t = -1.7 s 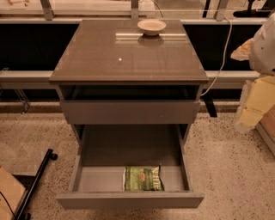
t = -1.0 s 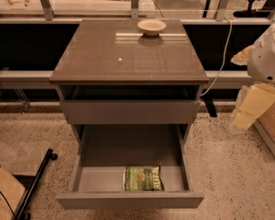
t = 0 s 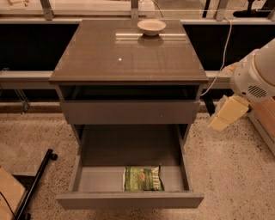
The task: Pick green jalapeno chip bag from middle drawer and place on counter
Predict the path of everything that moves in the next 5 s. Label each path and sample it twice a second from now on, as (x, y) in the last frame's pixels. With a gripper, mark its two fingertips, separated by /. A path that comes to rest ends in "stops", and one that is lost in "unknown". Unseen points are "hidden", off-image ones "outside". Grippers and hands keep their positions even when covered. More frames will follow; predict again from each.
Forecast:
robot gripper: (212, 130)/(220, 73) (197, 131)/(210, 76) (179, 135)/(198, 87) (165, 141)/(189, 99) (160, 144)/(186, 109) (156, 150)/(185, 120) (153, 155)/(184, 131) (151, 161)/(186, 143) (151, 165)/(187, 150) (149, 164)/(186, 153) (142, 161)/(179, 160)

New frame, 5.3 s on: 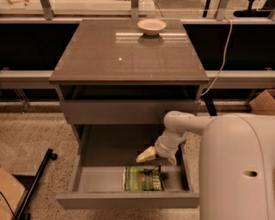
green jalapeno chip bag: (143, 179) (143, 179) (144, 179) (146, 179) (153, 173) (163, 164) (174, 155) (186, 114) (199, 73) (198, 67) (186, 63)
robot gripper: (138, 161)/(175, 165) (138, 168)/(168, 175) (140, 172)/(165, 178) (144, 174)/(162, 178) (153, 169)/(167, 172) (164, 161)/(176, 162) (176, 152)/(184, 153) (188, 111)/(195, 110) (201, 70)/(207, 67) (199, 65)/(205, 61) (187, 61)/(193, 57)

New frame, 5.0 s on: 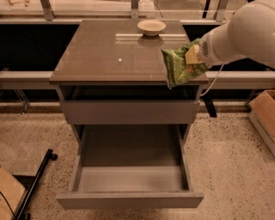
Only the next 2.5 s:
green jalapeno chip bag: (186, 63) (172, 57) (158, 51) (148, 46) (150, 49) (154, 53)
robot gripper: (187, 61)/(193, 57) (173, 55)/(179, 52) (159, 49)/(164, 46) (149, 44)/(154, 41) (141, 42)/(160, 37) (134, 40)/(167, 34)

